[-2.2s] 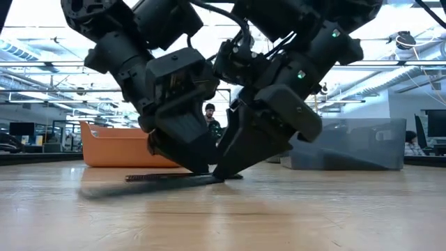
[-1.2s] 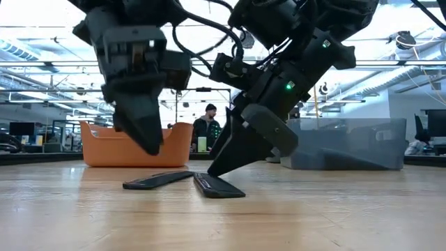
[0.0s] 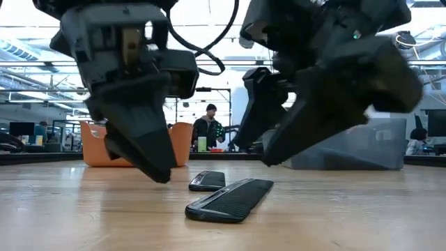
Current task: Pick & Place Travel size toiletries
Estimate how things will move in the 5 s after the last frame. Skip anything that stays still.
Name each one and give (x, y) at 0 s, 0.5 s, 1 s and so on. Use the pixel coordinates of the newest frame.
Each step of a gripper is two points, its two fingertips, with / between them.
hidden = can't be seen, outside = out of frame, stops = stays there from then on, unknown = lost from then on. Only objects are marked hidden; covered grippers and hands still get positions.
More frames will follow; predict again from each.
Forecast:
black comb: (232, 199) (202, 191) (172, 178) (178, 170) (180, 169) (176, 162) (176, 140) (177, 68) (179, 80) (177, 70) (175, 67)
black comb: (208, 181) (211, 179) (217, 177) (220, 176) stops
robot's left gripper: (169, 178)/(172, 167) (185, 178)/(192, 168) (197, 168)/(203, 156) (203, 160)/(209, 147) (203, 161)/(208, 147) (204, 160)/(208, 147) (188, 97)/(189, 85) (167, 37)/(166, 28) (154, 54)/(152, 49) (158, 70)/(153, 65) (162, 78)/(160, 77)
robot's right gripper: (249, 151)/(228, 138) (226, 202)/(206, 172) (196, 175)/(197, 153) (194, 173)/(196, 152) (195, 170)/(196, 156) (194, 168)/(194, 166) (190, 147)/(190, 146) (188, 76)/(188, 76) (187, 88)/(187, 88) (181, 80)/(181, 80) (177, 73)/(177, 73)

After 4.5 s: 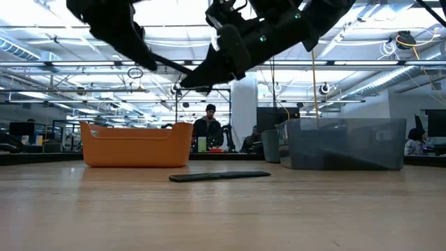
black comb: (177, 70) (175, 67) (164, 76) (151, 88) (140, 104) (139, 121) hidden hidden hidden hidden hidden
robot's left gripper: (158, 70)/(153, 65) (162, 78)/(160, 77) (162, 72)/(162, 72) (150, 67)/(150, 67) (132, 109)/(132, 109) (131, 133)/(131, 133) (132, 129)/(134, 130) (162, 79)/(164, 71) (186, 120)/(190, 101) (203, 182)/(216, 173) (215, 178)/(225, 159)
robot's right gripper: (181, 80)/(181, 80) (177, 73)/(177, 73) (178, 74)/(178, 74) (181, 83)/(183, 85) (205, 58)/(206, 63) (232, 55)/(233, 63) (245, 65)/(244, 74) (245, 57)/(238, 67) (257, 174)/(243, 159) (243, 174)/(233, 160) (237, 173)/(231, 161)

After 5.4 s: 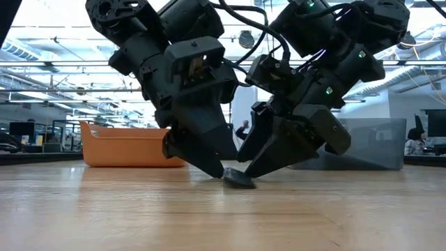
black comb: (237, 178) (219, 169) (220, 167) (220, 166) (221, 159) (215, 115) (217, 70) (214, 57) (211, 44) (187, 61) (152, 81)
robot's left gripper: (223, 174)/(232, 155) (236, 165)/(245, 146) (239, 161)/(248, 141) (239, 161)/(248, 140) (237, 144)/(241, 127) (215, 90)/(215, 79) (213, 79)/(212, 71) (212, 78)/(212, 76) (206, 58)/(206, 58) (185, 55)/(185, 55) (153, 86)/(153, 86)
robot's right gripper: (239, 172)/(231, 159) (234, 172)/(228, 160) (233, 171)/(227, 161) (232, 169)/(229, 163) (234, 169)/(233, 169) (228, 117)/(228, 117) (228, 79)/(228, 79) (228, 79)/(228, 79) (232, 62)/(231, 63) (256, 33)/(254, 37) (272, 31)/(270, 35)

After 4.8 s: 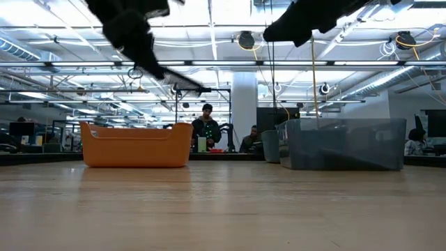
black comb: (168, 79) (128, 84) (123, 106) (125, 112) (129, 122) hidden hidden hidden hidden hidden hidden
robot's left gripper: (166, 77)/(166, 77) (126, 86)/(126, 86) (119, 106)/(119, 106) (122, 115)/(122, 115) (129, 123)/(129, 123) (131, 124)/(134, 121) (132, 100)/(132, 93) (116, 63)/(109, 52) (105, 79)/(96, 68) (103, 80)/(92, 69) (103, 80)/(92, 69)
robot's right gripper: (262, 29)/(261, 33) (286, 13)/(284, 17) outside outside outside outside/(291, 2) (302, 7)/(299, 12) (326, 31)/(324, 36) (341, 60)/(339, 64) (347, 72)/(345, 74) (350, 70)/(350, 70)

